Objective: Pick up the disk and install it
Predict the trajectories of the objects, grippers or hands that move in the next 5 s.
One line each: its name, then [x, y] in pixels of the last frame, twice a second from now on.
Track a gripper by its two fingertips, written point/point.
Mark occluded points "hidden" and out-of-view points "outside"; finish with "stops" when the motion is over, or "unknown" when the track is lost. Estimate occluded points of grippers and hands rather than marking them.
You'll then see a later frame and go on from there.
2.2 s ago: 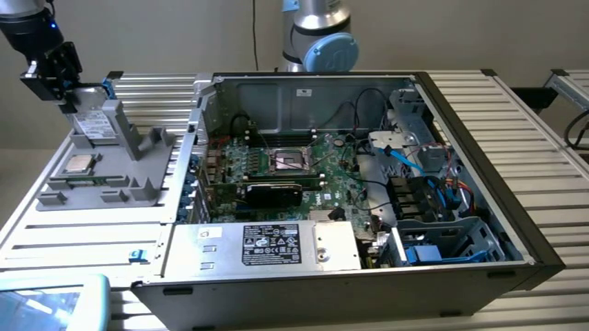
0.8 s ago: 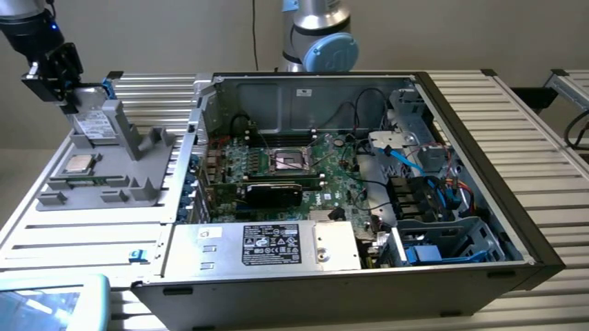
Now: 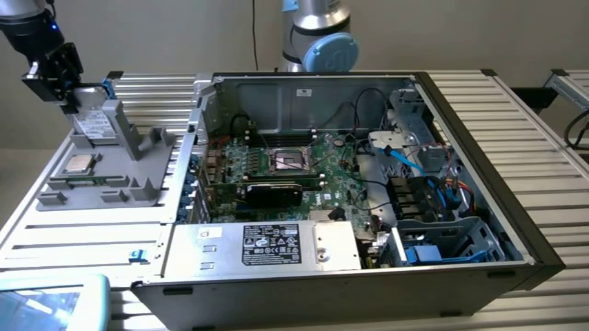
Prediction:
hard disk in blue caddy: [92, 116] [92, 116] [92, 115] [92, 115] [92, 115] [92, 114] [92, 114] [92, 113] [91, 112] [90, 109] [88, 105]

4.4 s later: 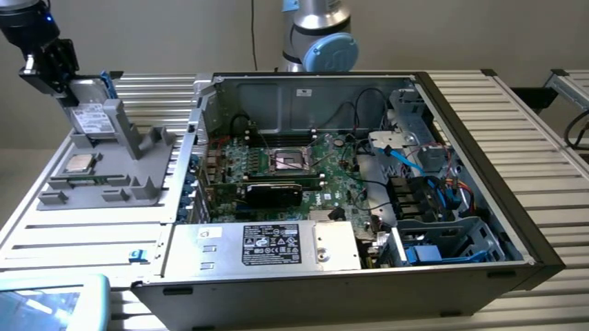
hard disk in blue caddy: [90, 109] [88, 105] [85, 99] [81, 90] [76, 81] [71, 72] [67, 61] [63, 50] [66, 39] [70, 31] [74, 26]
gripper: [81, 100]/[75, 108] [79, 97]/[73, 105] [76, 92]/[71, 100] [72, 85]/[66, 92] [67, 75]/[60, 82] [60, 64]/[53, 71] [54, 52]/[47, 59] [51, 40]/[43, 47] [53, 29]/[45, 36] [54, 18]/[46, 25] [56, 9]/[48, 16]

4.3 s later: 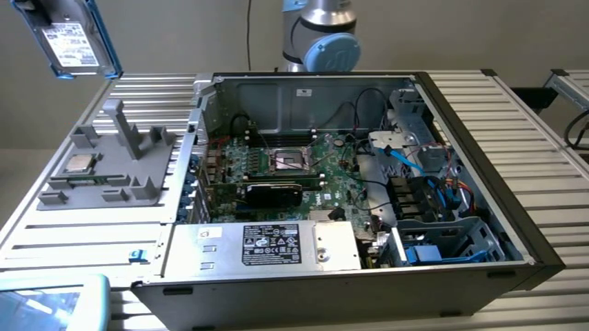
hard disk in blue caddy: [68, 33] [72, 28] [77, 23] [81, 18] [86, 13] [88, 13] [91, 14] [98, 13] [107, 12] [117, 11] [128, 11]
gripper: [54, 23]/[46, 29] [55, 13]/[47, 19] [59, 5]/[50, 12] [65, 1]/[57, 7] outside/[62, 6] [71, 1]/[63, 7] [73, 1]/[64, 8] [79, 0]/[71, 8] outside/[81, 5] outside/[91, 4] outside/[101, 3]

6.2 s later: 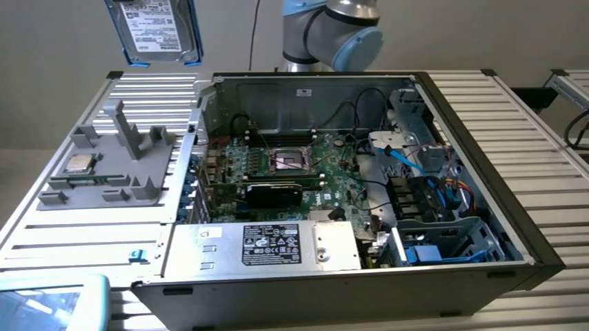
hard disk in blue caddy: [152, 11] [160, 12] [168, 12] [173, 15] [179, 17] [188, 20] [197, 22] [207, 25] [219, 27] [232, 30] [245, 32]
gripper: outside/[125, 3] outside/[133, 4] outside/[142, 5] outside/[146, 7] outside/[153, 10] [166, 2]/[162, 13] [175, 4]/[172, 15] [186, 6]/[183, 17] [197, 9]/[194, 20] [209, 11]/[207, 23] [222, 13]/[221, 25]

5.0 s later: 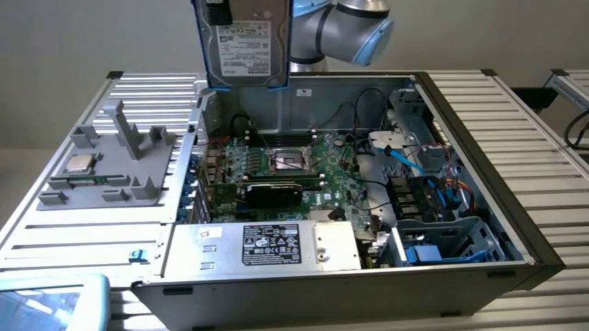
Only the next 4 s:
hard disk in blue caddy: [245, 32] [261, 34] [276, 36] [288, 40] [299, 43] [310, 48] [320, 52] [331, 56] [341, 61]
gripper: [222, 13]/[221, 25] [238, 15]/[238, 27] [253, 17]/[254, 29] [265, 20]/[266, 32] [275, 23]/[276, 35] [282, 26]/[283, 39] [288, 30]/[290, 44] [300, 35]/[303, 49] [315, 38]/[319, 53]

